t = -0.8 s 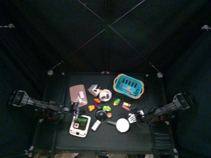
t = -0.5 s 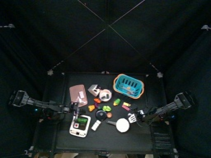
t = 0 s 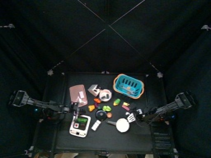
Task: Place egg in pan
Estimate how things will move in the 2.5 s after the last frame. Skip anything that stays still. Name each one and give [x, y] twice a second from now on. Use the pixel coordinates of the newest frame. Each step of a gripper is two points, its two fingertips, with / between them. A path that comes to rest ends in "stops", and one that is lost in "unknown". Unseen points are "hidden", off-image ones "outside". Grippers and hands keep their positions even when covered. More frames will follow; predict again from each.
white slotted spatula: [132, 118] [129, 120] [127, 122] [126, 125] stops
robot's right gripper: [125, 116]/[129, 113] [124, 116]/[129, 113] [121, 120]/[125, 117] [119, 126]/[122, 122] stops

